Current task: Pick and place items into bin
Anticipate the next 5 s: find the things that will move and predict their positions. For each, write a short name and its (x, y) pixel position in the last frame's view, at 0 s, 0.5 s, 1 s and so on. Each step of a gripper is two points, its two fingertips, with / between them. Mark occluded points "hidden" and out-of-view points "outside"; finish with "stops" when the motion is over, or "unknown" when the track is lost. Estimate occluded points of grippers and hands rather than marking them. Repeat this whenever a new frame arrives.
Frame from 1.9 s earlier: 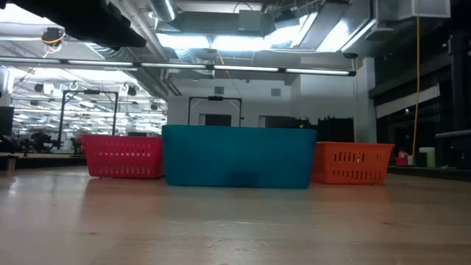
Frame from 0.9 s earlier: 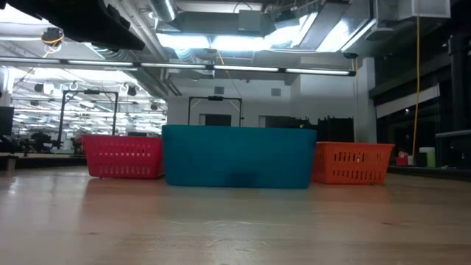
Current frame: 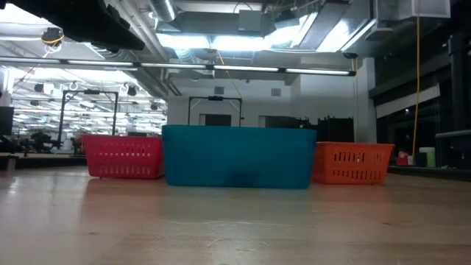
robot's left gripper: (142, 45)/(142, 45) (141, 44)/(141, 44) (140, 44)/(140, 44) (140, 44)/(140, 44) (139, 46)/(139, 45) (137, 45)/(137, 45) (133, 53)/(133, 53) (132, 57)/(131, 57) stops

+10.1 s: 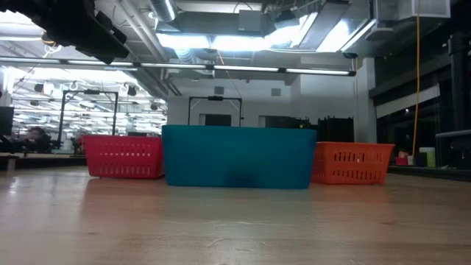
bundled white cable: hidden hidden (467, 166) (448, 117) (406, 87) (366, 90) (344, 97) (344, 117) (350, 141) (345, 144) (342, 145)
robot's left gripper: (125, 53)/(125, 53) (125, 53)/(125, 53) (125, 53)/(125, 53) (125, 53)/(125, 53) (125, 54)/(124, 54) (125, 55)/(124, 54) (124, 55)/(124, 55) (124, 56)/(124, 56) (124, 56)/(124, 56) (124, 56)/(124, 56) (121, 62)/(120, 62)
robot's right gripper: outside outside outside outside (420, 97)/(420, 97) (367, 91)/(367, 91) (349, 101)/(349, 101) (349, 117)/(349, 117) (351, 145)/(351, 145) (343, 148)/(343, 148) (336, 148)/(337, 148)

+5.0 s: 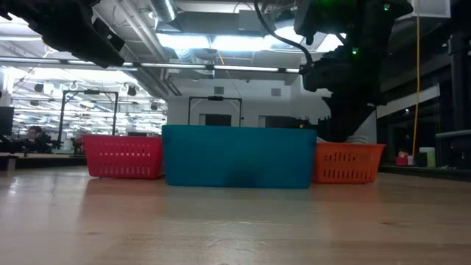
bundled white cable: (342, 145) (344, 146) (344, 145) (342, 157) stops
robot's left gripper: (121, 62)/(120, 62) (121, 62)/(120, 62) (121, 62)/(120, 62) (121, 62)/(120, 62) (136, 53)/(136, 52) (125, 35)/(125, 35) (121, 34)/(121, 34) (119, 38)/(119, 38) (122, 43)/(122, 43) (125, 60)/(125, 60) (128, 65)/(128, 65)
robot's right gripper: (336, 148)/(337, 148) (334, 148)/(339, 148) (335, 147)/(339, 147) (316, 116)/(319, 116) (315, 74)/(315, 74) (310, 86)/(310, 86) (292, 57)/(292, 57) (295, 49)/(295, 49) (293, 58)/(293, 58) (289, 54)/(289, 54) (286, 48)/(286, 48)

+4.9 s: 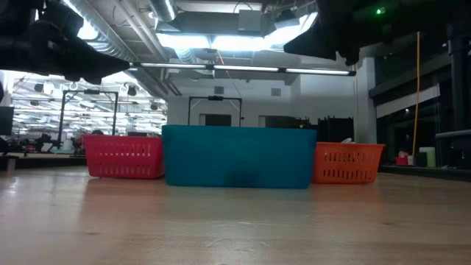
robot's right gripper: (286, 49)/(286, 49) (301, 34)/(301, 34) (349, 37)/(349, 37) (365, 33)/(365, 33) (383, 39)/(383, 39) (383, 41)/(383, 41) (395, 34)/(395, 34) (410, 45)/(410, 45) (398, 52)/(398, 52) stops

